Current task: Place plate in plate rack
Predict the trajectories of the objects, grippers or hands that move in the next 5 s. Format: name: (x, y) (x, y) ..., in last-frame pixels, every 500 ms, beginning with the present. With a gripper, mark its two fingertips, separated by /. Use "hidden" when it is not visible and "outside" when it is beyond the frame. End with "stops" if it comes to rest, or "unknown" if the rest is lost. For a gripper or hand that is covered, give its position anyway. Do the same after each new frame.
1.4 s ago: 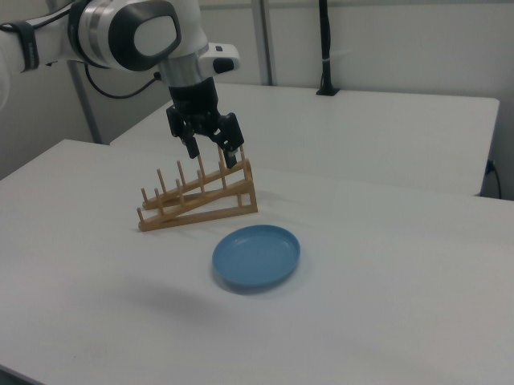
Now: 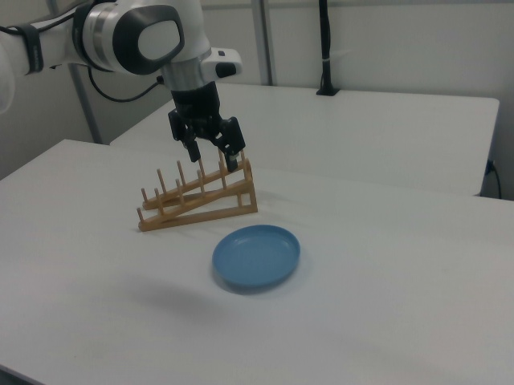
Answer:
blue plate: (256, 257) (256, 257) (256, 257) (256, 257) (256, 254) (256, 251) (257, 245) (270, 215) (283, 185) (261, 141) (238, 98)
gripper: (231, 168)/(197, 160) (239, 174)/(205, 165) (269, 208)/(236, 199) (310, 250)/(278, 239) (311, 271)/(288, 263) (298, 266)/(284, 261) (291, 263)/(287, 261) (296, 253)/(294, 252) (317, 190)/(315, 189) (299, 93)/(297, 93) (258, 64)/(257, 66)

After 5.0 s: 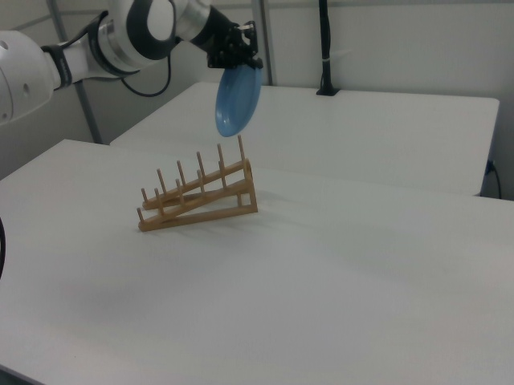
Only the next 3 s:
blue plate: (239, 98) (226, 117) (218, 135) (224, 149) (226, 154) stops
wooden plate rack: (202, 195) (203, 195) (206, 195) (214, 194) stops
gripper: (259, 64)/(257, 66) (230, 71)/(229, 73) (233, 102)/(232, 103) (231, 100)/(227, 106) (230, 93)/(210, 112) (196, 127)/(173, 121) (176, 147)/(150, 139)

